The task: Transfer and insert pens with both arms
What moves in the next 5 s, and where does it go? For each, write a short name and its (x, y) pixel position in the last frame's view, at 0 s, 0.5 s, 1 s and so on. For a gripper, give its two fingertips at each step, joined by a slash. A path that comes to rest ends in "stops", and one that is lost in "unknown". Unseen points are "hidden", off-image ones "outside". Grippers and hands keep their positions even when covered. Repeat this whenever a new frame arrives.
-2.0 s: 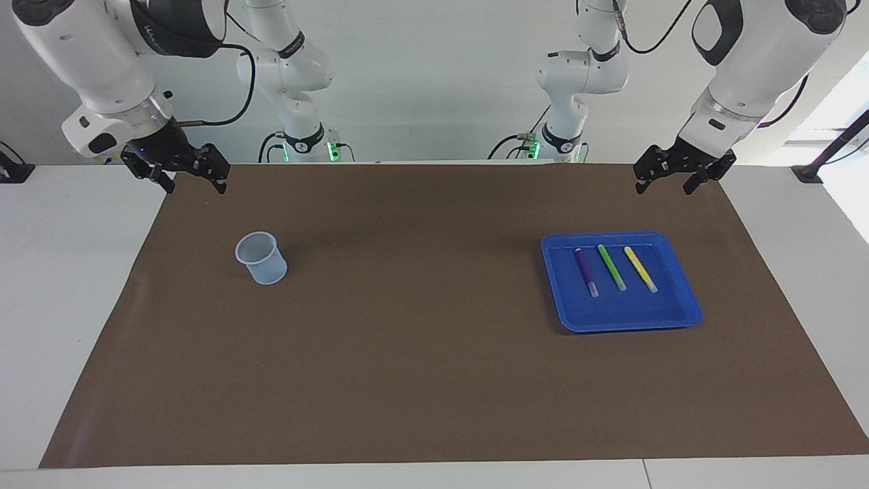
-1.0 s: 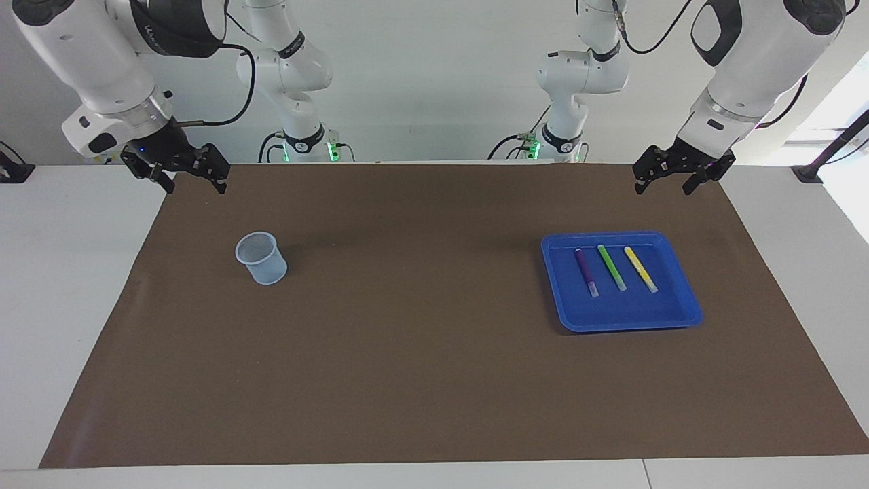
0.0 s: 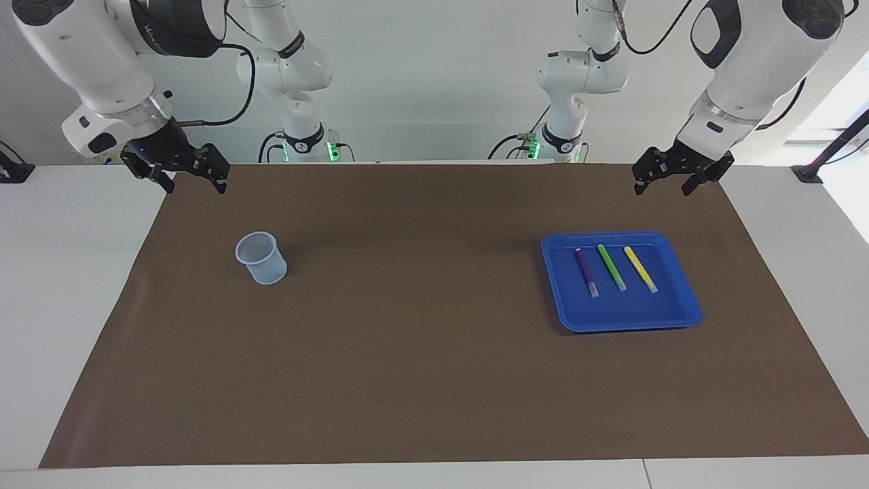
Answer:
yellow pen: (641, 269) (641, 269) (641, 269) (641, 269) (641, 269) (641, 269) (641, 269) (642, 269) (643, 262) (620, 246) (510, 201)
robot's left gripper: (640, 191)/(684, 190) (633, 195)/(675, 194) (644, 228)/(679, 223) (634, 259)/(665, 253) (630, 273)/(659, 267) (633, 277)/(658, 271) (639, 278)/(653, 275) (643, 278)/(648, 277) (644, 269)/(650, 268) (593, 245)/(597, 241) (510, 210)/(512, 205)

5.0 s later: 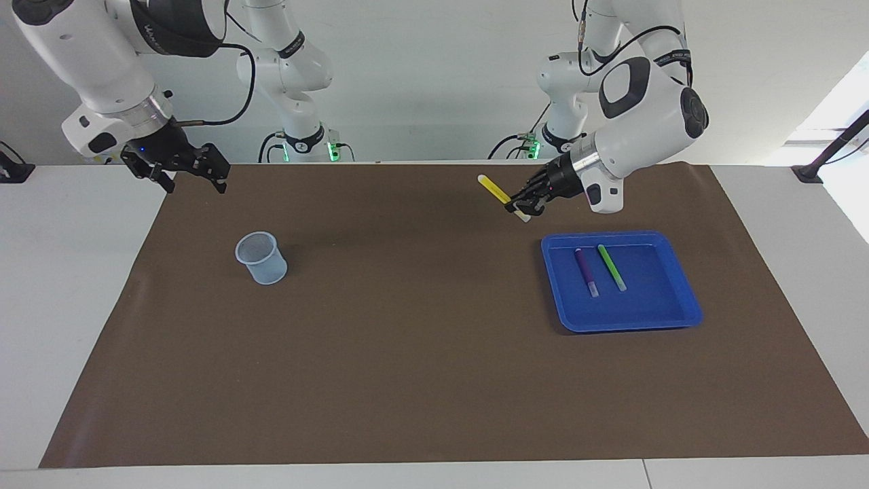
yellow pen: (504, 198) (466, 188) (420, 181) (417, 184) (413, 187) stops
robot's left gripper: (507, 208)/(510, 203) (455, 196)/(456, 190) (424, 191)/(424, 185) (420, 195)/(420, 189) stops
robot's right gripper: (173, 189)/(221, 189) (174, 186)/(221, 184) (235, 182)/(274, 180) (297, 190)/(326, 189) (347, 176)/(377, 172) (371, 173)/(403, 162) (378, 177)/(401, 168) (382, 175)/(401, 168) (392, 173)/(398, 170) (395, 170)/(395, 170) (382, 180)/(403, 171)

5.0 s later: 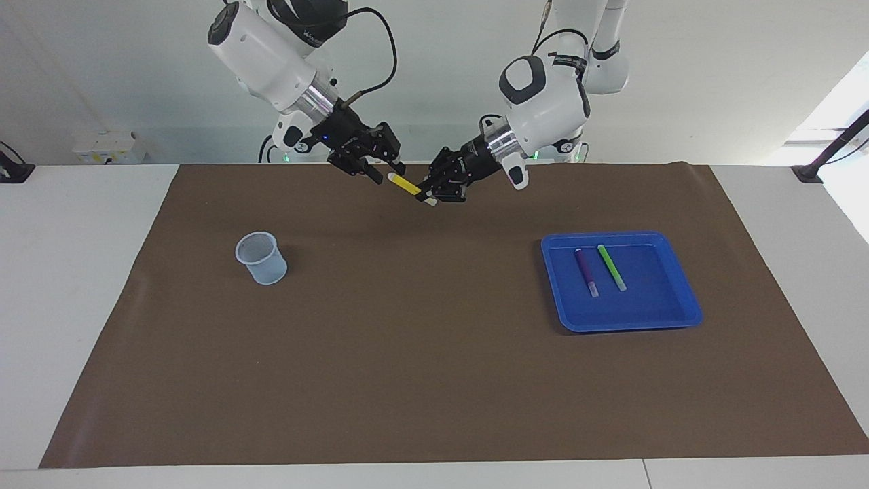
yellow pen: (411, 189) (411, 189) (410, 187) (321, 197) (264, 215) (241, 229) (248, 238) (260, 249) stops
robot's left gripper: (417, 199)/(416, 193) (417, 199)/(416, 193) (417, 199)/(415, 193) (414, 200)/(410, 179) (421, 203)/(415, 176) (446, 219)/(440, 194) (485, 234)/(485, 209) (518, 242)/(526, 220) (574, 249)/(594, 234) (606, 260)/(639, 254) (607, 273)/(640, 271)
robot's right gripper: (383, 179)/(402, 171) (384, 184)/(406, 176) (392, 182)/(398, 179) (294, 191)/(301, 188) (242, 208)/(250, 205) (232, 230)/(240, 226) (234, 234)/(245, 229) (213, 228)/(255, 211) (253, 215)/(294, 193) (337, 189)/(374, 176) (390, 169)/(420, 162)

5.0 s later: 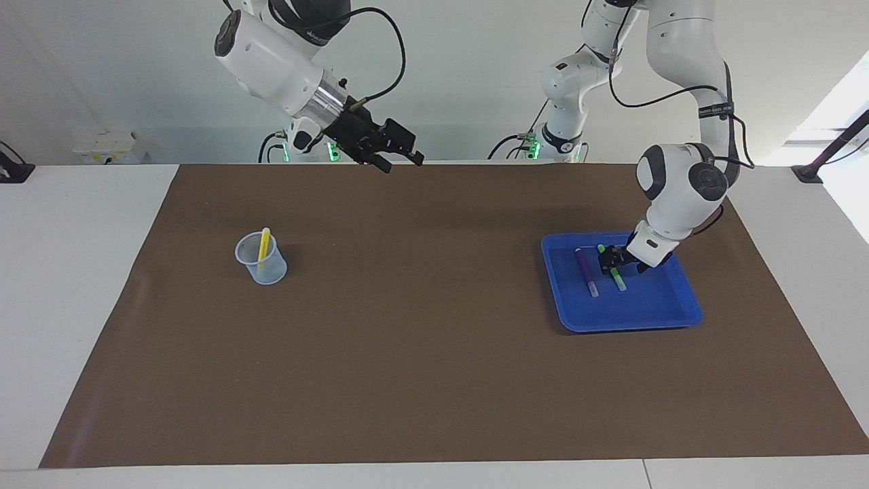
green pen: (611, 268) (611, 268) (611, 267) (615, 266) (618, 262) (600, 240) (538, 215) (481, 205) (473, 206) stops
robot's left gripper: (606, 273)/(639, 271) (602, 272)/(629, 271) (608, 275)/(625, 274) (614, 276)/(620, 276) (620, 269)/(626, 268) (585, 241)/(589, 237) (521, 221)/(522, 215) (477, 217)/(477, 211) stops
robot's right gripper: (391, 169)/(421, 162) (402, 185)/(427, 181) (412, 181)/(439, 177) (422, 174)/(449, 172) (427, 178)/(455, 168) (426, 181)/(455, 169) (425, 186)/(454, 172) (443, 183)/(473, 166) (437, 191)/(467, 171) (441, 197)/(465, 182) (446, 200)/(462, 191)

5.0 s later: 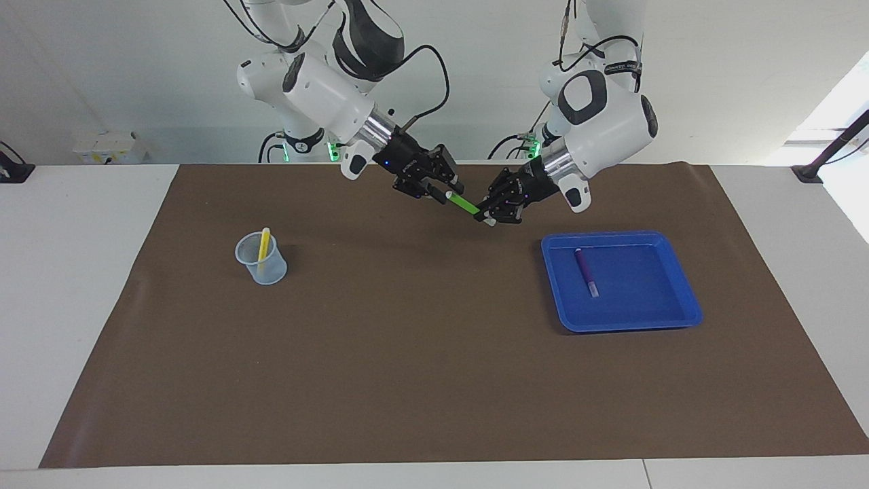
green pen: (471, 208) (470, 209) (470, 209) (470, 210) (454, 212) (361, 196) (264, 203) (241, 225) (238, 235) (241, 235) (258, 258)
robot's left gripper: (477, 220)/(476, 214) (477, 220)/(476, 215) (477, 221)/(476, 215) (477, 221)/(476, 215) (482, 228)/(478, 208) (487, 231)/(481, 200) (495, 236)/(502, 212) (561, 252)/(586, 239) (572, 269)/(607, 265) (569, 281)/(602, 279) (586, 283)/(595, 283)
robot's right gripper: (446, 200)/(462, 191) (447, 200)/(459, 193) (447, 202)/(458, 195) (451, 201)/(456, 198) (443, 203)/(448, 200) (349, 188)/(356, 184) (242, 198)/(249, 193) (223, 222)/(230, 217) (224, 230)/(230, 226) (227, 230)/(233, 225) (213, 234)/(239, 213)

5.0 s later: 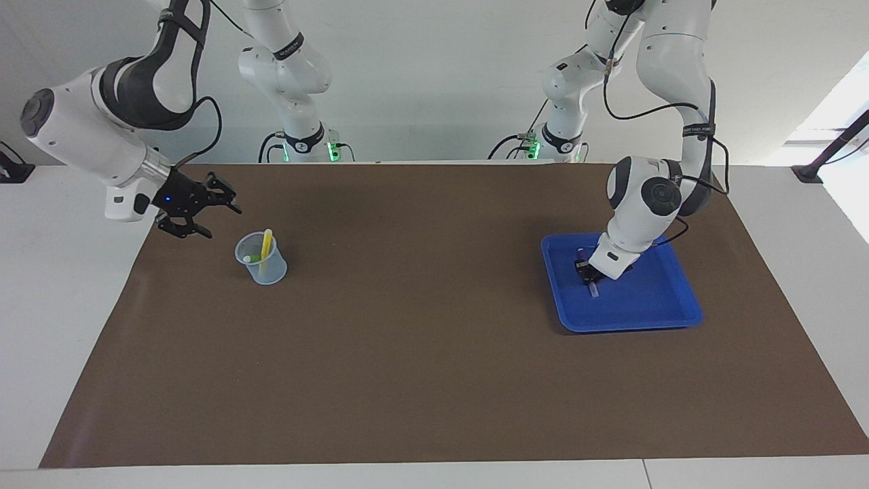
purple pen: (588, 273) (592, 270) (591, 262) (541, 241) (501, 228) (473, 221) (459, 217) (458, 218) (459, 219) (458, 220) (439, 216)
robot's left gripper: (586, 283)/(595, 283) (590, 282)/(596, 282) (593, 271)/(598, 269) (543, 253)/(546, 248) (505, 236)/(505, 229) (472, 230)/(472, 224) (465, 227)/(465, 221) (467, 230)/(466, 224) (468, 231)/(466, 224) (467, 230)/(466, 224) (473, 239)/(467, 210)
robot's right gripper: (212, 234)/(239, 212) (262, 228)/(291, 201) (335, 216)/(364, 198) (362, 213)/(390, 196) (391, 216)/(418, 202) (419, 215)/(445, 202) (427, 213)/(450, 202) (434, 211)/(451, 203) (437, 211)/(448, 205) (440, 209)/(446, 207) (416, 207)/(422, 205)

